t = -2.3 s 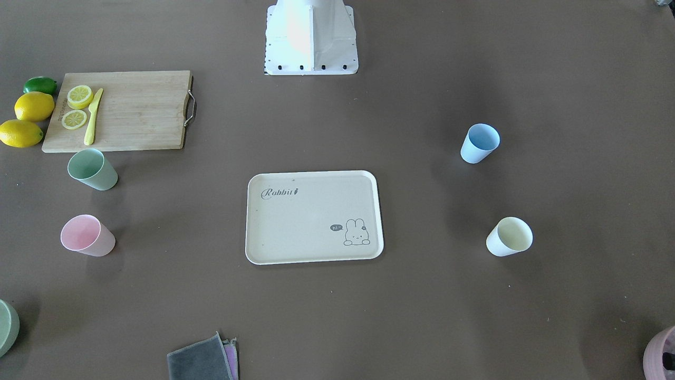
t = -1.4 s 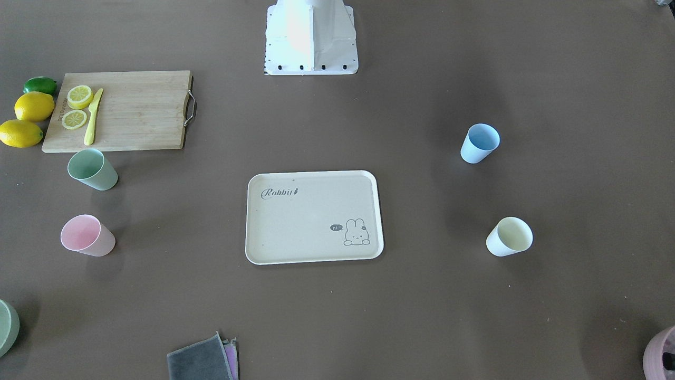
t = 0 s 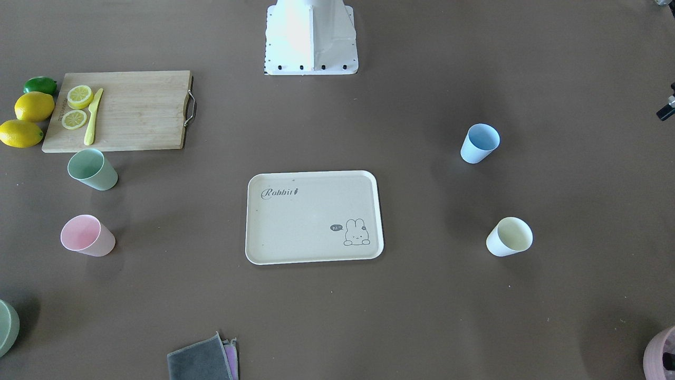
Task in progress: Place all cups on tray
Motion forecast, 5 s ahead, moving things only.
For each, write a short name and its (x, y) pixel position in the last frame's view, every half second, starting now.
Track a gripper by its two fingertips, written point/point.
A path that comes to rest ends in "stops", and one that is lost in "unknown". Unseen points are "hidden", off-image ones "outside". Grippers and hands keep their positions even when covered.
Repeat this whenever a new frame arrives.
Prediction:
blue cup: (480, 144) (480, 144) (480, 144) (480, 144) (480, 144) (468, 147) (431, 159) (394, 170) (372, 177) (360, 179) (350, 182)
robot's left gripper: outside/(651, 120) (604, 148)/(572, 134) (544, 157)/(513, 147) (516, 155)/(487, 145) (507, 150)/(481, 141) (490, 150)/(485, 149) (473, 150)/(471, 149) (407, 172)/(406, 171) (374, 195)/(373, 194) (362, 185)/(360, 184) (395, 190)/(362, 182)
robot's right gripper: outside (29, 178)/outside (46, 181)/(0, 184) (47, 180)/(1, 184) (47, 180)/(0, 184) (47, 180)/(0, 184) (46, 179)/(0, 183) (47, 179)/(1, 183) (50, 180)/(4, 183) stops

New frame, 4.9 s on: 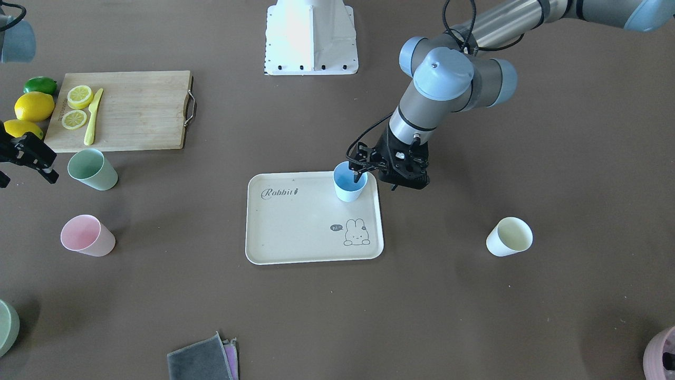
cream cup: (509, 236) (509, 236) (509, 236) (508, 236) (505, 233) (501, 231) (493, 234) (426, 223) (378, 220) (352, 224) (353, 223)
robot's left gripper: (385, 187)/(356, 180) (489, 214)/(448, 203) (552, 240)/(509, 228) (554, 253)/(514, 240) (540, 246)/(502, 233) (513, 243)/(499, 238) (500, 247)/(499, 247) (444, 237)/(442, 237) (375, 221)/(373, 221) (371, 221)/(354, 219) (413, 222)/(372, 217)
robot's right gripper: (53, 180)/(8, 184) (55, 180)/(9, 184) (57, 180)/(11, 184) (58, 180)/(12, 184) (59, 180)/(13, 184) (59, 180)/(13, 184) (59, 180)/(13, 184) (59, 180)/(13, 184) (65, 182)/(19, 186) stops

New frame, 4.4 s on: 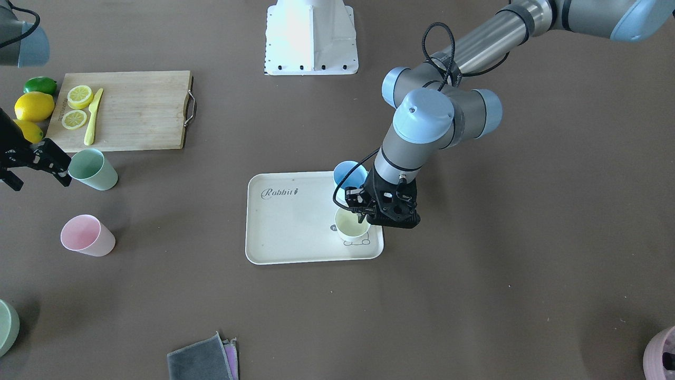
green cup: (93, 169) (93, 169) (93, 169) (93, 169) (93, 169) (105, 169) (162, 175) (232, 183) (259, 186) (273, 188) (273, 187)
robot's left gripper: (366, 221)/(361, 220) (396, 222)/(357, 218) (521, 220)/(476, 211) (564, 216)/(517, 205) (565, 216)/(517, 205) (562, 216)/(515, 204) (559, 215)/(513, 204) (557, 215)/(510, 204) (551, 214)/(505, 203) (550, 213)/(504, 201) (538, 210)/(498, 197)
robot's right gripper: (67, 183)/(21, 187) (68, 182)/(23, 186) (74, 168)/(31, 171) (87, 159)/(46, 163) (92, 177)/(60, 179) (88, 177)/(83, 178) (141, 182)/(139, 182) (237, 190)/(235, 190) (262, 189)/(255, 188) (253, 193)/(214, 192) (135, 205)/(84, 211)

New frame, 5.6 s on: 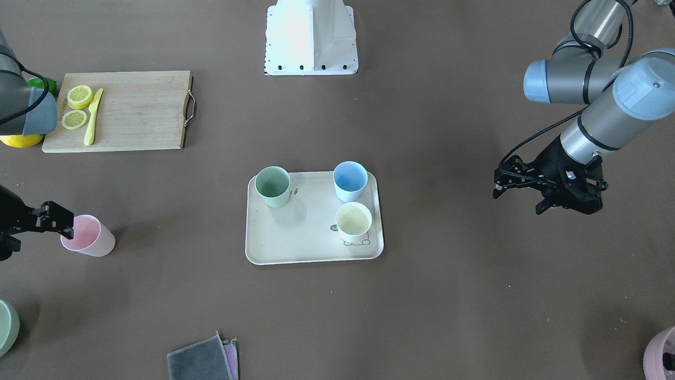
pink cup: (88, 235) (90, 235) (92, 235) (128, 229) (196, 218) (264, 208) (278, 209) (278, 212) stops
robot's left gripper: (534, 212)/(494, 196) (534, 212)/(494, 196) (534, 212)/(494, 196) (535, 212)/(496, 196) (538, 212)/(499, 197) (543, 210)/(505, 194) (546, 209)/(508, 193) (565, 206)/(528, 193) (665, 177)/(627, 165) outside outside
robot's right gripper: (70, 234)/(21, 245) (81, 239)/(36, 249) (93, 237)/(60, 244) (96, 237)/(93, 238) (189, 225)/(188, 225) (259, 208)/(257, 208) (269, 211)/(254, 211) (260, 220)/(217, 221) (133, 216)/(80, 224) outside outside

